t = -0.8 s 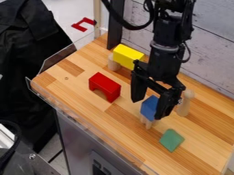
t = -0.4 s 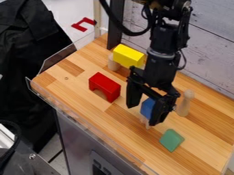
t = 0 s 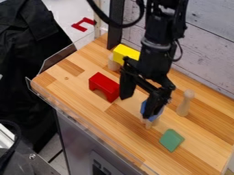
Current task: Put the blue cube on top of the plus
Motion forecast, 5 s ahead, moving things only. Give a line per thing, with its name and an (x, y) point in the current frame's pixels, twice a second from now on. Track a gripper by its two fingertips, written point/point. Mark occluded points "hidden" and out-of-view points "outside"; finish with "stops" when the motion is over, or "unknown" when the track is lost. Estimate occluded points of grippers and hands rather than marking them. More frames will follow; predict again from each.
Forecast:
black robot gripper: (125, 98)/(148, 117) (134, 86)/(159, 103) (143, 74)/(171, 89) (152, 72)/(181, 85) (157, 74)/(186, 87) stops

